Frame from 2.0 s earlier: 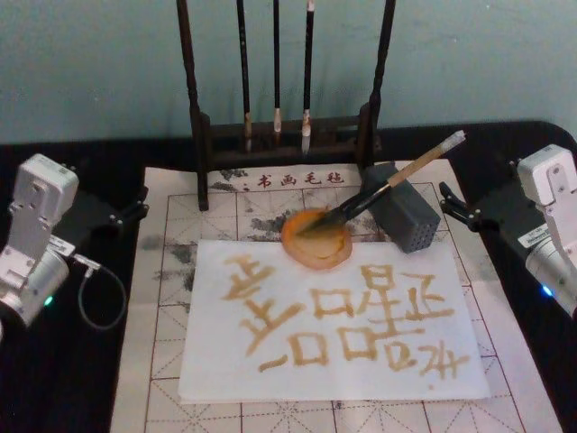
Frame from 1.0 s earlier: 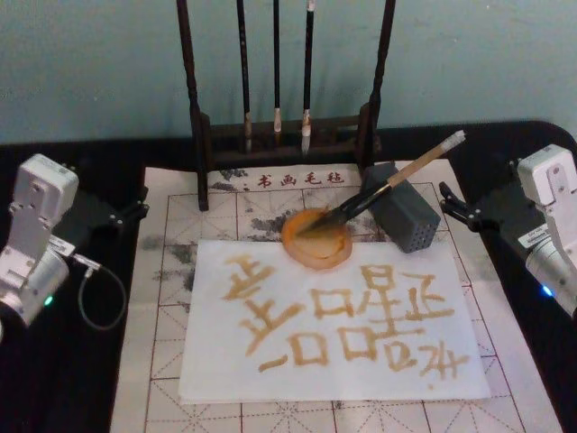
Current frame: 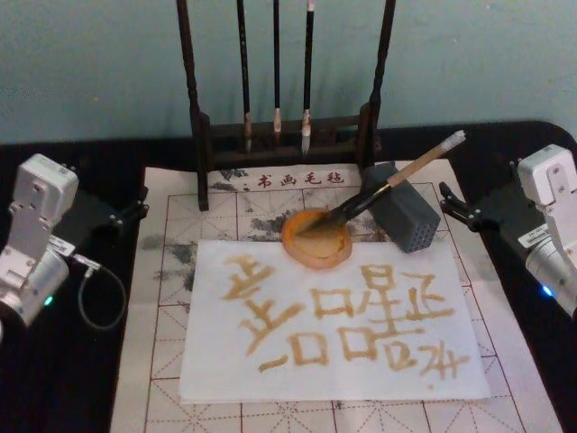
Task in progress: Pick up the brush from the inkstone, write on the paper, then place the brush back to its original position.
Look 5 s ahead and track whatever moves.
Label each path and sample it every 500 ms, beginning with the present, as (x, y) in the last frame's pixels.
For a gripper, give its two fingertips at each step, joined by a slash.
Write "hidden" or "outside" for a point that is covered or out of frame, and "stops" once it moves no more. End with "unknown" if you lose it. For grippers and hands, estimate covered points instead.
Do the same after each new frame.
robot's right gripper: (444, 184)/(496, 154) (444, 184)/(496, 155) (440, 193)/(490, 169) (429, 189)/(472, 186) (423, 169)/(457, 186) (410, 156)/(440, 178) (403, 146)/(430, 173) (400, 144)/(425, 174) (401, 143)/(425, 174) (401, 143)/(426, 174) (405, 148)/(421, 168)

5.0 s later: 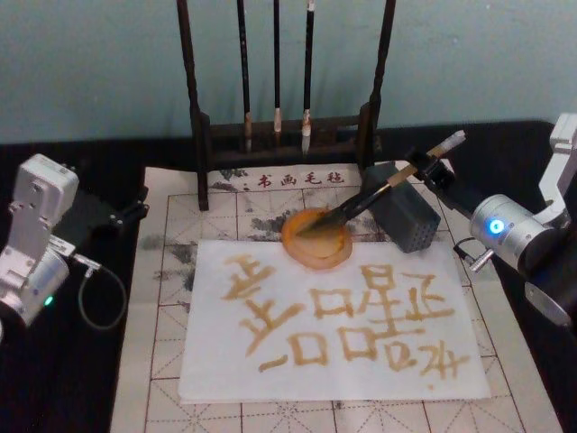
large calligraphy brush with wooden handle: (380, 187) (379, 184) (379, 184) (382, 165) (381, 158) (375, 167) (356, 188) (341, 201) (331, 207) (321, 214) (316, 219)
robot's right gripper: (405, 148)/(421, 168) (412, 156)/(417, 162) (412, 156)/(417, 162) (414, 139)/(418, 144) (409, 118)/(416, 120) (392, 135)/(400, 133) (371, 162)/(379, 157) (341, 181)/(350, 174) (329, 181)/(338, 174) (324, 190)/(332, 183) (323, 197)/(331, 189)

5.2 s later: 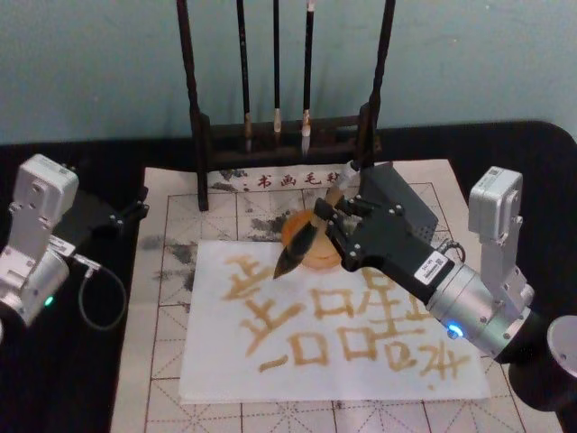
large calligraphy brush with wooden handle: (316, 221) (315, 228) (316, 236) (323, 237) (331, 238) (351, 199) (373, 160) (381, 162) (382, 176) (379, 182) (376, 185)
robot's right gripper: (321, 199)/(330, 192) (319, 204)/(328, 197) (321, 217)/(329, 209) (328, 224)/(336, 215) (334, 228)/(342, 219) (358, 179)/(367, 172) (393, 125)/(401, 123) (405, 131)/(413, 133) (410, 146)/(416, 151) (411, 153)/(416, 159) (407, 156)/(412, 162)

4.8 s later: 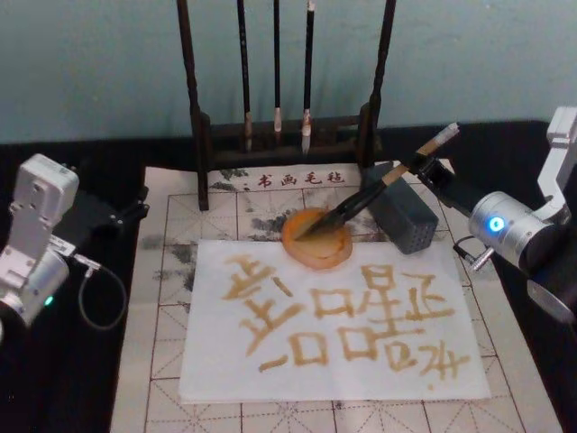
robot's right gripper: (408, 155)/(413, 161) (406, 158)/(411, 164) (405, 156)/(412, 164) (398, 149)/(416, 170) (395, 145)/(420, 175) (402, 149)/(428, 178) (417, 170)/(452, 184) (394, 221)/(440, 204) (389, 248)/(436, 219) stops

